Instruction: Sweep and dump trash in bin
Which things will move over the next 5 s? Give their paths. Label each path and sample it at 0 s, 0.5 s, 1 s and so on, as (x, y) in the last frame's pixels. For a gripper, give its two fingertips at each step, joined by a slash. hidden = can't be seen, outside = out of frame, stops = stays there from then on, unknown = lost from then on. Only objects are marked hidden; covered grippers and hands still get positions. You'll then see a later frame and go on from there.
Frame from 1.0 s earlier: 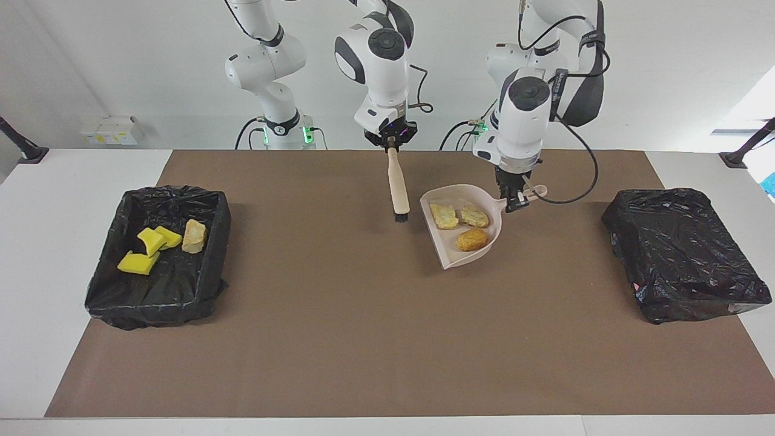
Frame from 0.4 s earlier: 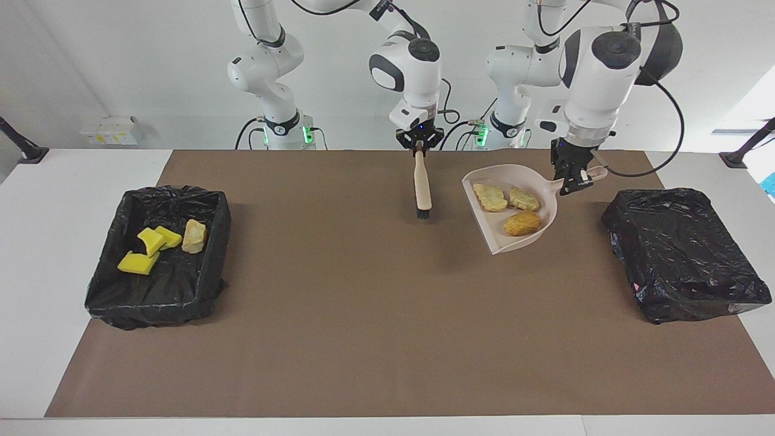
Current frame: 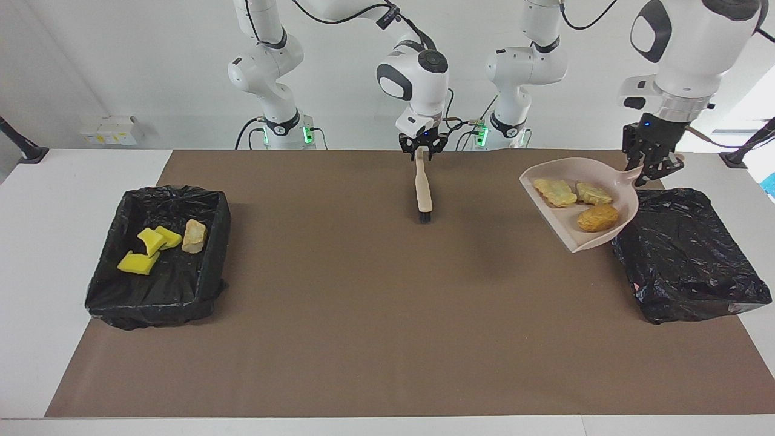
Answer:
pale pink dustpan: (582, 202) (673, 216) (722, 234) (735, 225) (734, 218) (725, 215) (623, 247) (528, 273) (457, 286) (430, 293) (426, 294)
flat yellowish bread piece: (555, 191) (642, 206) (691, 224) (669, 236) (662, 241) (661, 246) hidden (661, 246) stops
pale bread chunk: (592, 193) (683, 206) (731, 223) (693, 225) (684, 222) (687, 219) hidden (687, 219) stops
orange-brown nugget: (597, 218) (692, 230) (736, 250) (690, 257) (675, 261) (672, 265) hidden (672, 265) stops
robot's left gripper: (630, 174)/(640, 184) (730, 187)/(741, 197) outside outside outside outside (649, 201)/(663, 208) (530, 229)/(543, 232) (453, 242)/(466, 244) (418, 256)/(430, 255) (412, 256)/(435, 255)
robot's right gripper: (413, 160)/(428, 160) (393, 152)/(424, 152) (349, 154)/(384, 150) (268, 169)/(307, 159) (190, 173)/(234, 166) (180, 163)/(224, 160) (188, 161)/(232, 158) (188, 154)/(232, 151) stops

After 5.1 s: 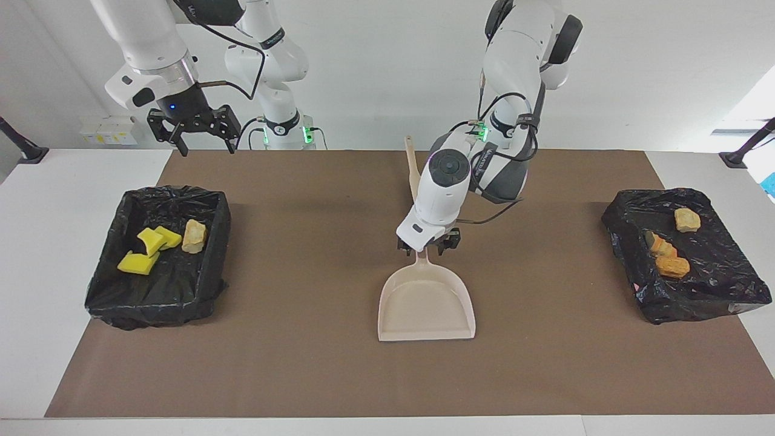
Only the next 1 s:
robot's left gripper: (410, 253)/(439, 253) (462, 226)/(498, 223) (545, 160)/(586, 159)

